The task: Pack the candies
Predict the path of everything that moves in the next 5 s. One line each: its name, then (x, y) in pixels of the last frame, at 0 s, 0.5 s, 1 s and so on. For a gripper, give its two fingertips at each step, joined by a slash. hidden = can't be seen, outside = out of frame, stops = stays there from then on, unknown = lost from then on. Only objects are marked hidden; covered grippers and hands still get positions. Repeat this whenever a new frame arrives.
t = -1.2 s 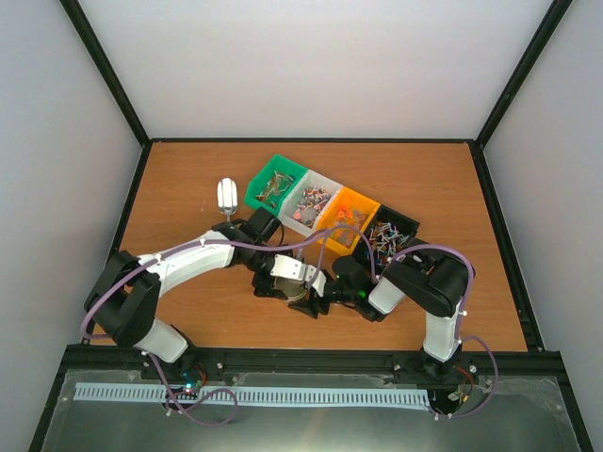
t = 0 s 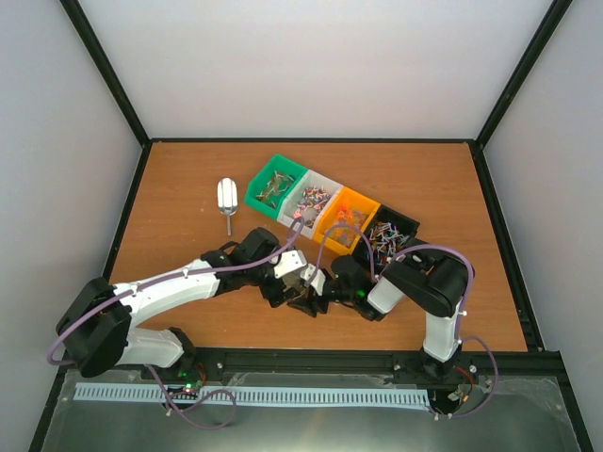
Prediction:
glass jar with gold lid: (295, 286) (294, 286) (294, 286) (294, 286) (295, 285) (297, 286) (295, 287) (293, 287) (291, 286) (286, 279) (280, 268)
robot's left gripper: (286, 264)/(299, 295) (285, 268)/(295, 300) (282, 271)/(291, 304) (284, 270)/(293, 302) (287, 270)/(296, 299) (291, 270)/(297, 299) (290, 270)/(291, 299) (294, 271)/(286, 299) (293, 269)/(284, 297) (279, 260)/(274, 288) (275, 245)/(276, 276)
robot's right gripper: (288, 303)/(295, 278) (288, 303)/(295, 278) (288, 304)/(295, 279) (288, 307)/(296, 276) (292, 307)/(300, 276) (292, 305)/(298, 279) (293, 307)/(297, 281) (294, 308)/(296, 283) (297, 307)/(301, 276) (304, 297)/(311, 268) (310, 264)/(320, 234)

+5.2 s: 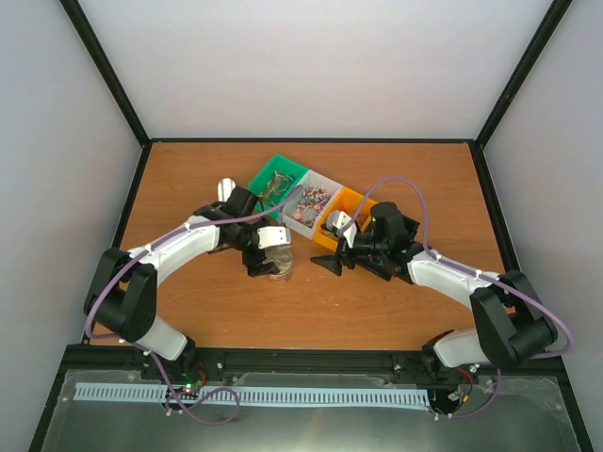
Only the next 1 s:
robot's left gripper: (275, 240)/(278, 271) (272, 178)/(289, 208) (204, 143)/(233, 148)
robot's right gripper: (312, 259)/(322, 227) (315, 219)/(330, 187) (372, 147)/(400, 130)

